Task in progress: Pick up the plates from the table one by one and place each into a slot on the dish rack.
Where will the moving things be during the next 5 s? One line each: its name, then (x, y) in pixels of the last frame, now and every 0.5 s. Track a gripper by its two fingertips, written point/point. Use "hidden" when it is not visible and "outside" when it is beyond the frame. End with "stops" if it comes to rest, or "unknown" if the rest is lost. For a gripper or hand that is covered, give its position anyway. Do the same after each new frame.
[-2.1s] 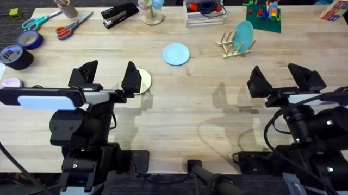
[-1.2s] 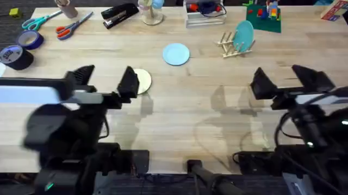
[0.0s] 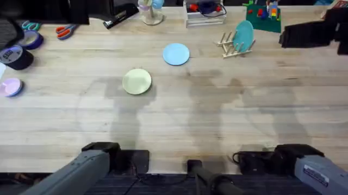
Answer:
robot's left gripper: (56, 12)/(103, 13) (66, 15)/(108, 15) (88, 18)/(88, 18) (88, 19)/(88, 19) (90, 31)/(90, 31) (102, 56)/(102, 56) (118, 69)/(119, 69) (126, 75)/(126, 75) (125, 78)/(125, 78) (131, 76)/(131, 76) (131, 76)/(131, 76)
robot's right gripper: (285, 39)/(324, 36) (274, 42)/(310, 40) (274, 42)/(310, 40) (274, 42)/(310, 40) (274, 42)/(310, 40) (274, 42)/(310, 40) (274, 42)/(310, 40) (274, 42)/(310, 40) (274, 42)/(310, 40) (266, 40)/(297, 40) (214, 31)/(238, 33)

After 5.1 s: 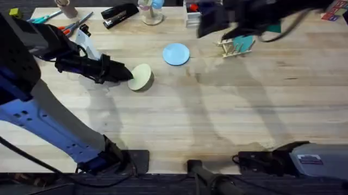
pale yellow plate: (140, 77) (140, 77) (140, 77) (140, 77) (140, 77) (139, 76) (138, 76) (141, 71) (183, 50) (224, 29) (265, 9)
robot's left gripper: (131, 76)/(131, 76) (131, 76)/(131, 76) (131, 76)/(131, 76) (131, 76)/(131, 76) (131, 76)/(131, 76) (130, 76)/(130, 76) (130, 76)/(130, 76) (117, 60)/(117, 60) (98, 39)/(98, 39) (87, 41)/(87, 41) (83, 41)/(83, 41)
robot's right gripper: (200, 35)/(223, 37) (159, 56)/(180, 62) (139, 62)/(161, 69) (130, 69)/(152, 77) (130, 73)/(150, 80) (142, 74)/(142, 75) (141, 76)/(141, 76) (146, 70)/(146, 70) (173, 45)/(173, 45) (225, 23)/(225, 23) (275, 4)/(275, 4)

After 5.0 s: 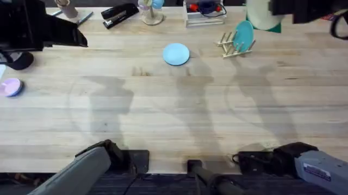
pale yellow plate: (265, 9) (287, 7) (289, 7) (289, 7) (289, 7) (286, 8) (277, 11) (269, 11) (262, 13) (261, 14) (259, 17)
robot's left gripper: (83, 41)/(83, 41) (66, 43)/(99, 40) (68, 33)/(103, 34) (70, 27)/(107, 32) stops
robot's right gripper: (275, 4)/(275, 4) (298, 2)/(298, 2) (298, 2)/(298, 2) (298, 2)/(298, 2) (298, 2)/(298, 2) (294, 3)/(294, 3) (285, 8)/(285, 8) (277, 8)/(277, 8) (269, 11)/(269, 11) stops

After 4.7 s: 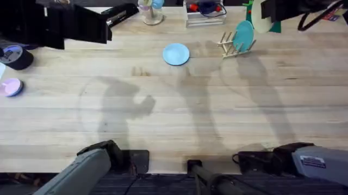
pale yellow plate: (263, 14) (257, 19) (249, 24) (247, 25) (247, 24) (243, 28) (240, 34) (237, 39) stops
robot's right gripper: (270, 12)/(270, 12) (263, 18)/(263, 18) (255, 24)/(255, 24) (254, 25)/(254, 25) (252, 24)/(252, 24) (248, 26)/(248, 26) (244, 31)/(244, 31) (241, 38)/(241, 38) (240, 38)/(242, 38) (239, 38)/(244, 36) (245, 25)/(261, 21)

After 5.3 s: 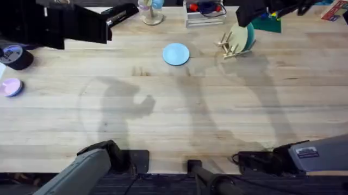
robot's left gripper: (70, 27)/(107, 32) (70, 27)/(107, 32) (88, 29)/(88, 29) (101, 25)/(101, 25) (144, 27)/(144, 27) (166, 42)/(166, 42) (167, 43)/(167, 43) (166, 48)/(166, 48) stops
robot's right gripper: (246, 23)/(279, 14) (249, 27)/(286, 17) (249, 27)/(286, 17) (249, 27)/(286, 17) (249, 27)/(286, 17) (249, 26)/(286, 17) (249, 26)/(286, 17) (249, 26)/(286, 17) (249, 26)/(286, 17) (219, 20)/(247, 20) (186, 28)/(210, 32)

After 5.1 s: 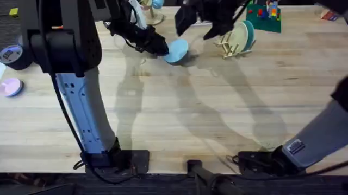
light blue plate: (176, 50) (176, 50) (176, 50) (176, 50) (175, 49) (181, 46) (193, 41) (227, 24) (268, 13) (276, 11) (276, 10)
robot's left gripper: (167, 51)/(167, 51) (167, 51)/(167, 51) (167, 51)/(167, 51) (167, 51)/(167, 51) (167, 50)/(167, 50) (166, 50)/(166, 50) (152, 27)/(152, 27) (129, 17)/(129, 17) (103, 19)/(103, 19) (80, 15)/(122, 26) (80, 15)/(122, 26)
robot's right gripper: (181, 33)/(205, 37) (173, 46)/(194, 49) (171, 47)/(192, 53) (171, 44)/(191, 54) (181, 46)/(181, 46) (181, 48)/(181, 48) (195, 39)/(195, 39) (231, 18)/(231, 18) (284, 2)/(284, 2) stops

